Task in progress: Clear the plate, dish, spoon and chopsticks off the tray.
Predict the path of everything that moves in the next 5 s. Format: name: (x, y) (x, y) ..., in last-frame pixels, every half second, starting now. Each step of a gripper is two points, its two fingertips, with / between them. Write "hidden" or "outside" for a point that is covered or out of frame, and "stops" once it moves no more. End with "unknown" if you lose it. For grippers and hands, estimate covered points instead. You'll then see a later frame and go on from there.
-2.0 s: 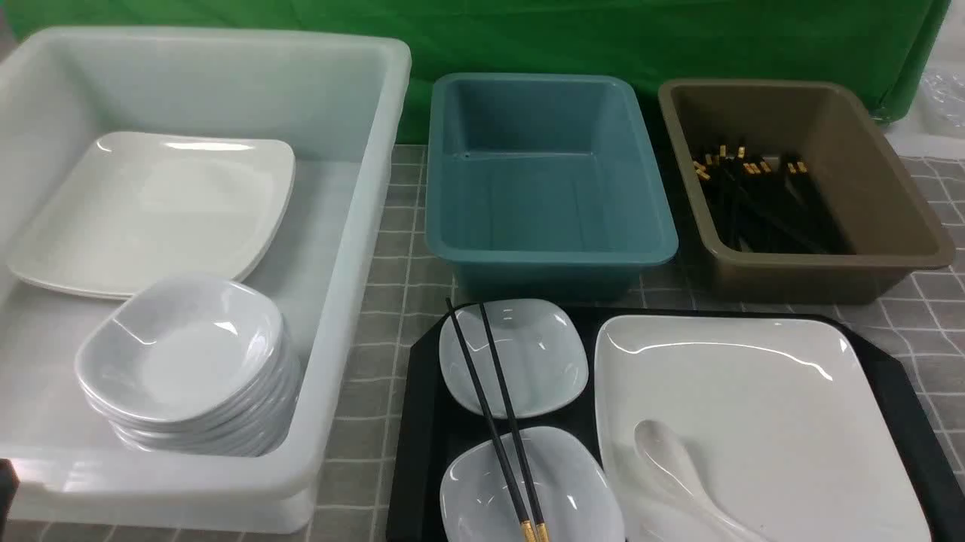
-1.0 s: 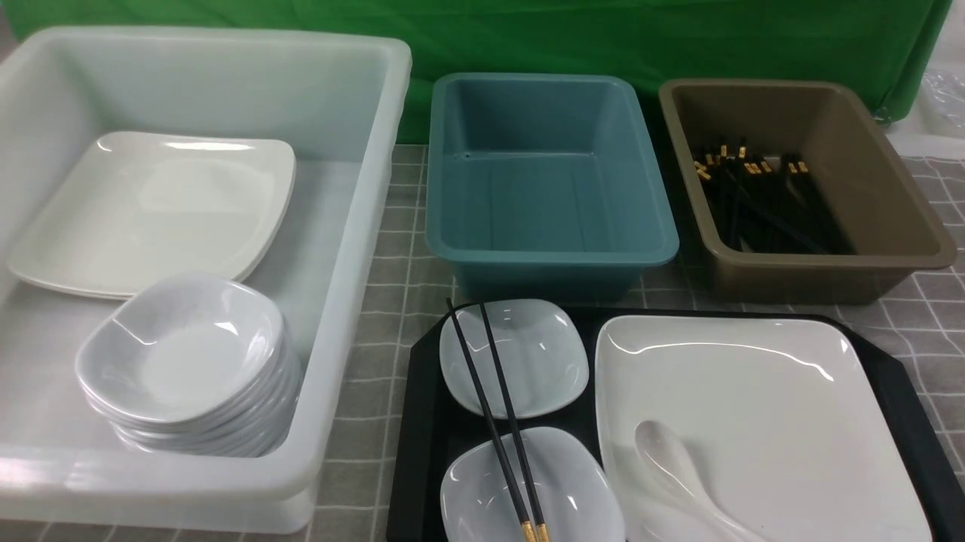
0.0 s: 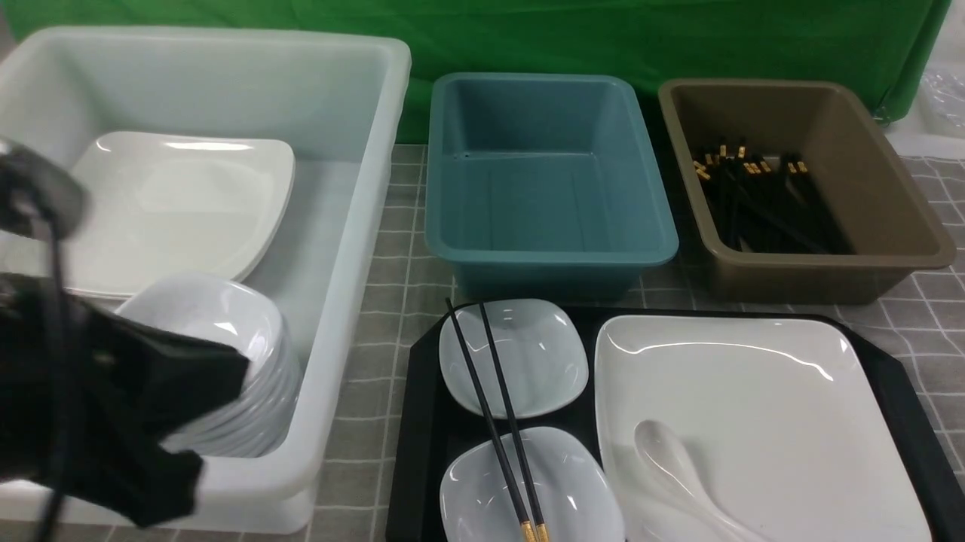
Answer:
white ceramic spoon: (691, 480) (691, 480) (691, 480) (691, 480) (694, 479) (700, 477) (657, 235) (573, 129) (549, 201) (551, 209) (562, 208)
robot's left gripper: (227, 368)/(227, 369) (472, 415)/(473, 416) (484, 466)/(484, 467) (521, 382)/(521, 383) (467, 342)/(468, 342) (466, 340)/(466, 341) (469, 331)/(469, 331) (469, 326)/(469, 326) (453, 383)/(454, 383) (470, 498)/(471, 499) outside
robot's right gripper: outside outside outside (878, 523)/(900, 508) (723, 540)/(765, 515) (730, 529)/(743, 520) (651, 265)/(666, 261) (566, 159)/(579, 158) (613, 156)/(639, 148) (869, 391)/(873, 389) outside

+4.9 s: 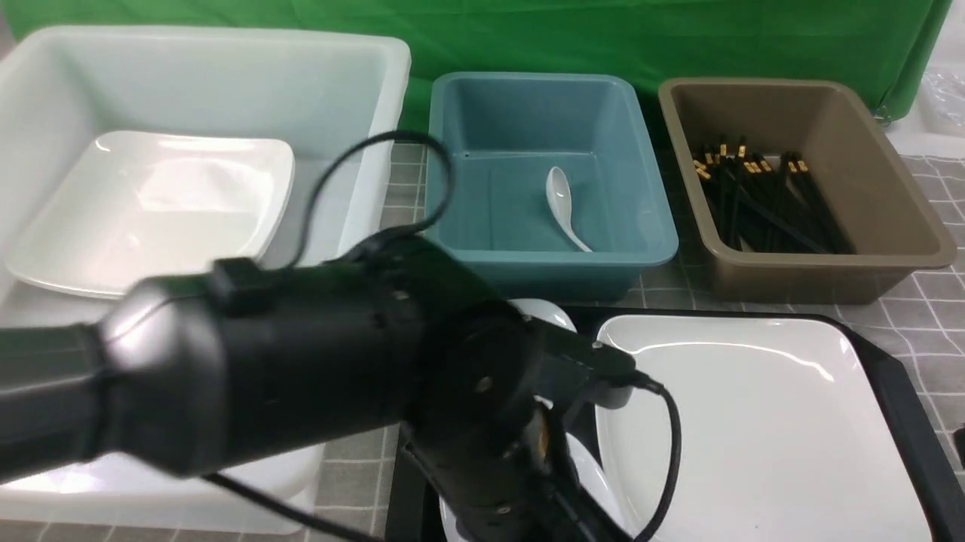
pair of black chopsticks with gold bands: hidden (501, 426) (507, 426) (520, 426) (540, 414) (601, 345) (690, 237) (778, 130) (790, 132) (771, 175) (769, 199)
robot's left gripper: outside (495, 492)/(568, 502) (506, 517)/(565, 525) (506, 522)/(562, 531) (528, 525)/(535, 527) (520, 479)/(526, 480) (669, 260)/(675, 262) (776, 165)/(781, 166) (776, 171)/(781, 172) (757, 188)/(774, 191) (753, 172)/(796, 180)
robot's right gripper: outside (935, 459)/(946, 447) (924, 466)/(937, 451) (925, 467)/(938, 451) (924, 470)/(939, 451) (922, 468)/(939, 447) outside outside outside outside outside

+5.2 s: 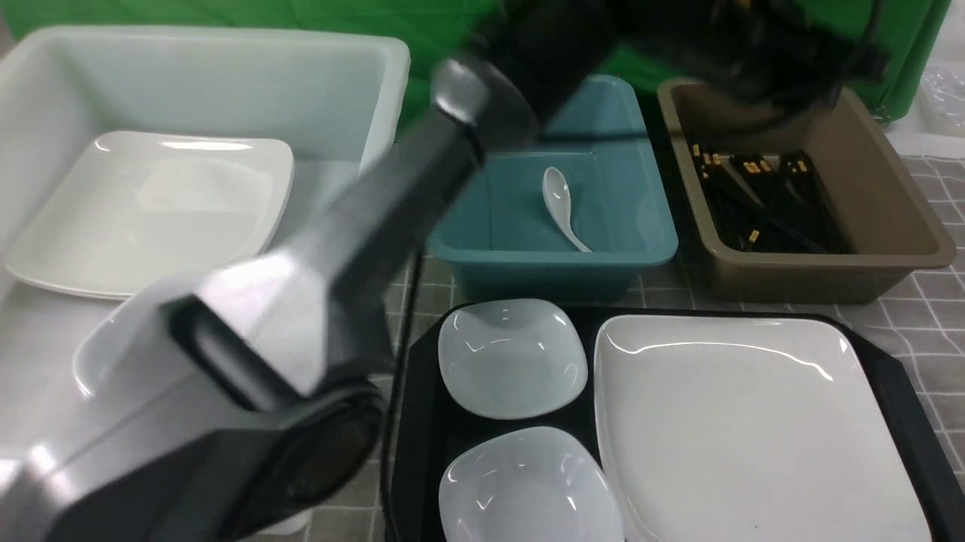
small white dish: (531, 494) (531, 494) (531, 494) (531, 494) (531, 494) (531, 494) (536, 475) (377, 385) (163, 287) (178, 323) (181, 333)
robot's left gripper: (833, 63)/(842, 63) outside (783, 63)/(783, 63) (513, 521)/(513, 521) outside outside outside (496, 404)/(499, 408) (186, 314)/(189, 317) (241, 350)/(247, 355) (190, 240)/(265, 293)

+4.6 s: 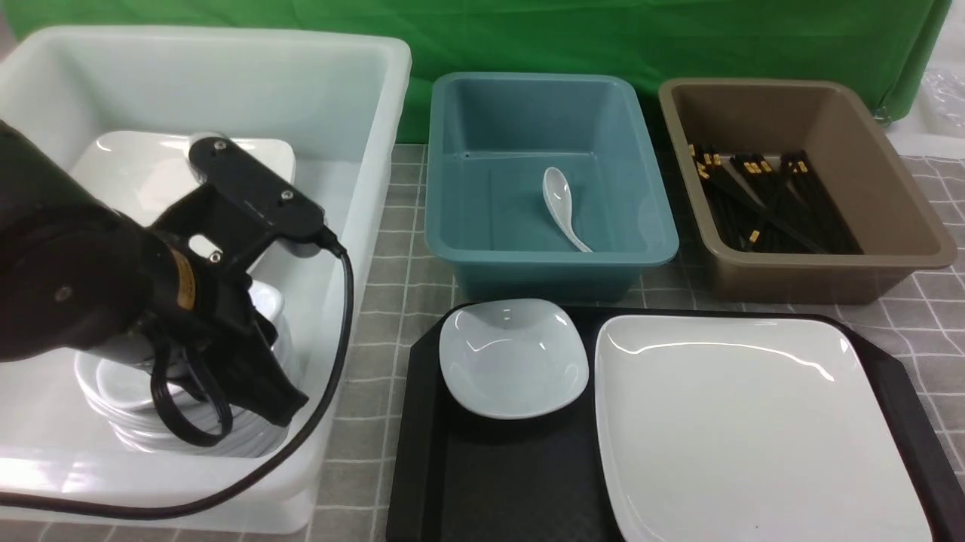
small white dish: (513, 358) (513, 358) (513, 358) (513, 358) (517, 349) (532, 313) (353, 224) (171, 290) (172, 324) (177, 332) (176, 337)
robot's left gripper: (237, 346)/(253, 359) (194, 205)/(273, 256) (374, 274)/(378, 277) (539, 392)/(565, 433) (551, 380)/(565, 419) (565, 389)/(567, 392) (403, 245)/(405, 249) (187, 337)/(190, 340) (205, 322)/(250, 364) (159, 202)/(187, 220) (151, 344)/(152, 345)
robot's right gripper: outside outside outside outside outside outside outside outside outside (934, 510)/(950, 500) outside

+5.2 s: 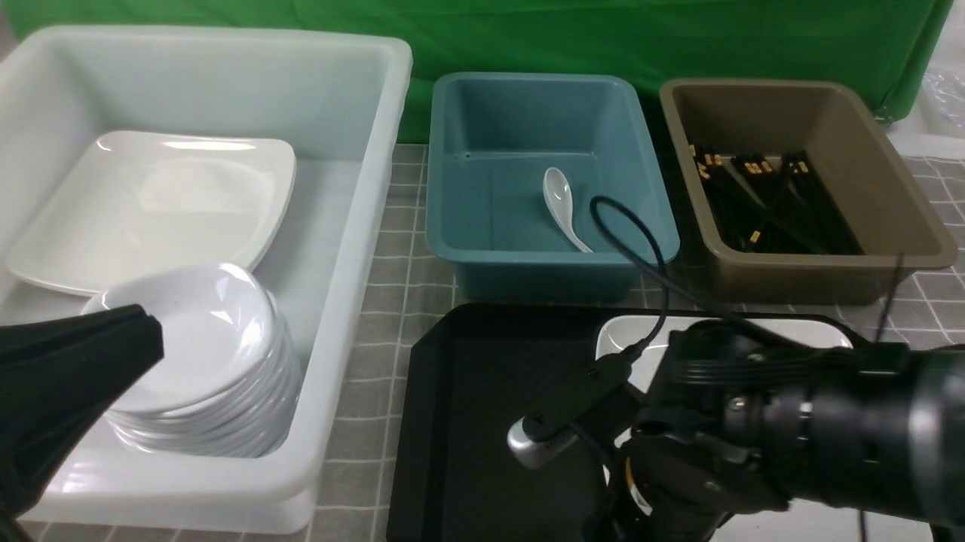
small white dish: (181, 343) (181, 343) (181, 343) (181, 343) (181, 343) (181, 343) (195, 330) (197, 333) stops
small white dish: (176, 337) (176, 337) (176, 337) (176, 337) (176, 337) (176, 337) (198, 320) (197, 323) (194, 328) stops
large white square plate: (754, 437) (754, 437) (751, 452) (647, 315) (405, 111) (181, 50) (158, 121) (153, 164) (152, 189) (152, 206) (152, 206)
robot's left gripper: (149, 333)/(150, 334) (149, 332)/(151, 333) (149, 333)/(151, 334) (136, 346)/(138, 347) outside outside outside outside outside outside (35, 336)/(37, 337)
robot's right gripper: outside/(671, 518) outside/(660, 510) outside (622, 378)/(630, 370) (414, 79)/(419, 66) (118, 108)/(118, 96) (206, 207)/(206, 199) (204, 202)/(202, 190) (198, 218)/(199, 173) (302, 130)/(315, 107) (565, 205)/(568, 201)

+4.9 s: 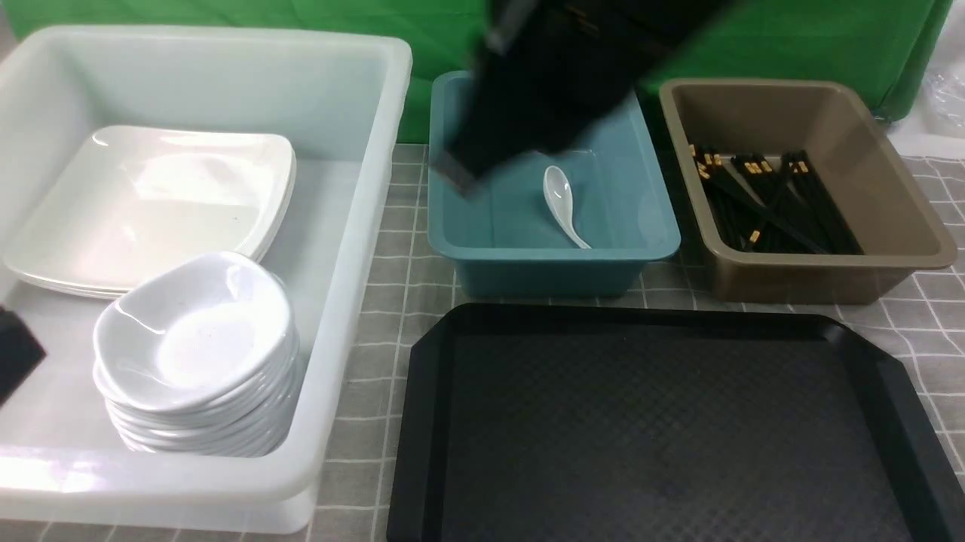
robot's left gripper: (8, 330)/(10, 331) (83, 366)/(84, 367) (84, 367)/(85, 368) (84, 367)/(85, 368) (84, 367)/(85, 368) (83, 365)/(84, 367) (82, 365)/(84, 366) (57, 344)/(59, 345) outside outside outside
robot's right gripper: (496, 143)/(499, 141) (637, 298)/(643, 291) (601, 158)/(608, 150) (836, 165)/(838, 164) outside outside outside outside stops

